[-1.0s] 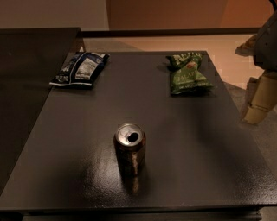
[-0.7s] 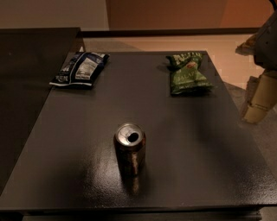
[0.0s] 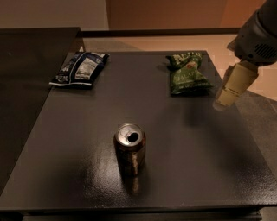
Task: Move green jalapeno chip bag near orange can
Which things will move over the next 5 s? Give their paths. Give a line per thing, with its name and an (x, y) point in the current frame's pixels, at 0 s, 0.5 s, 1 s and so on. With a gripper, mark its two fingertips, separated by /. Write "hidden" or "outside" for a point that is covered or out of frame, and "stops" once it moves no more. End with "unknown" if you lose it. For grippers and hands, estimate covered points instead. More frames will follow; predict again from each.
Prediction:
green jalapeno chip bag: (188, 74) (188, 74) (188, 74) (188, 74) (188, 74) (188, 74) (190, 73) (190, 72) (189, 70) (180, 79) (169, 94)
robot gripper: (218, 108)/(228, 47) (202, 93)/(221, 43) (193, 86)/(214, 45) (186, 82)/(207, 51) (182, 83)/(201, 56) (182, 85)/(194, 66) (187, 84)/(192, 73) (193, 81)/(195, 75) (197, 79)/(199, 74) (194, 87)/(195, 82) (187, 102)/(188, 96)

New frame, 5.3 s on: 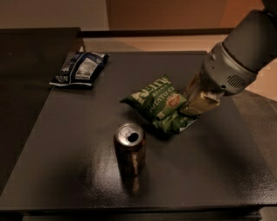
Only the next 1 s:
green jalapeno chip bag: (162, 105) (155, 116) (152, 120)
robot gripper: (182, 111)/(183, 105) (175, 121)/(177, 114) (172, 124)/(174, 117)

